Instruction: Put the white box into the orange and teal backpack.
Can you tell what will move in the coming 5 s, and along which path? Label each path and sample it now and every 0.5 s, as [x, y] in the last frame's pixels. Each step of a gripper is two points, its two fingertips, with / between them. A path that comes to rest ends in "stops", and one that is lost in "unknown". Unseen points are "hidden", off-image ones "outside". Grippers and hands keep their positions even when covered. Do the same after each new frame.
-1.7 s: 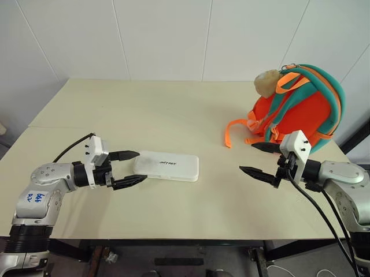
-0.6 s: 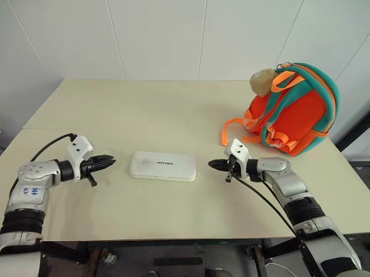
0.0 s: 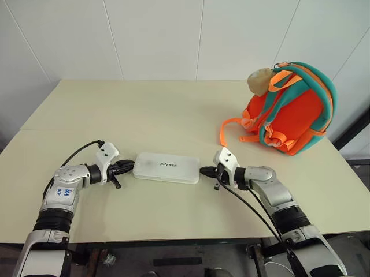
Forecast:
white box: [166, 168] [180, 176] [189, 181] [190, 181] [191, 181] [193, 181] [197, 182] [196, 182] [195, 182] [194, 183] [186, 178]
left gripper: [135, 162]/[135, 166] [146, 174]/[146, 178] [146, 181]/[150, 189] [144, 180]/[151, 187] [155, 180]/[163, 180] [166, 180]/[173, 173] [160, 181]/[168, 173] [159, 185]/[168, 176] [166, 187]/[177, 178] [174, 187]/[183, 181] [173, 182]/[179, 178]
right gripper: [200, 168]/[199, 171] [214, 176]/[214, 179] [231, 178]/[228, 184] [233, 173]/[227, 186] [223, 173]/[217, 189] [214, 172]/[207, 190] [224, 167]/[216, 185] [230, 171]/[222, 189] [228, 176]/[219, 192] [227, 178]/[218, 195] [243, 160]/[230, 177]

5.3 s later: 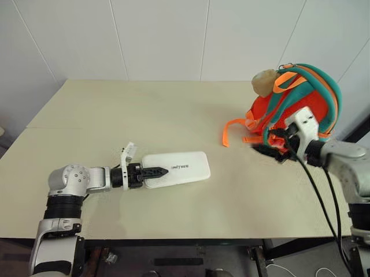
white box: [176, 169] [170, 166] [159, 159] [148, 153] [137, 139] [142, 130] [165, 130] [201, 130] hidden hidden hidden
orange and teal backpack: [295, 110] [295, 110] [273, 111] [251, 111] [228, 121] [226, 133] [227, 136] [229, 140] [227, 140] [225, 140] [222, 139]
beige plush zipper charm: [264, 83] [264, 83] [239, 86] [214, 90] [192, 115] [194, 132] [195, 134] [194, 137] [191, 136] [183, 123] [175, 109]
left gripper: [165, 175]/[169, 171] [160, 173]/[164, 169] [150, 168]/[154, 163] [141, 162]/[144, 158] [129, 151]/[132, 147] [133, 142]/[135, 141] [151, 136]/[154, 141] [191, 130]/[190, 141] [214, 128]/[212, 138] [193, 121]/[194, 138] [171, 113]/[175, 138]
right gripper: [268, 131]/[251, 146] [280, 99]/[264, 114] [255, 100]/[243, 106] [230, 101]/[223, 99] [216, 126]/[210, 123] [223, 145]/[218, 144] [224, 152]/[219, 152] [222, 156]/[217, 157] [214, 151]/[209, 150] stops

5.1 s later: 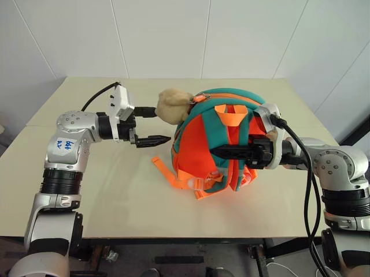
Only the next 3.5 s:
beige plush zipper charm: [173, 106] [176, 109] [179, 105] [168, 115] [156, 146] [164, 165] [161, 162] [161, 162]
left gripper: [166, 112]/[172, 138] [161, 103]/[171, 123] [175, 104]/[183, 121] [168, 120]/[173, 129] [155, 148]/[156, 158] [157, 165]/[159, 179] [142, 153]/[147, 177] [144, 145]/[149, 170]
right gripper: [215, 151]/[210, 151] [214, 153]/[209, 153] [213, 154]/[208, 154] [213, 154]/[208, 154] [212, 155]/[207, 155] [223, 154]/[215, 162] [253, 154]/[242, 177] [276, 154]/[267, 177]

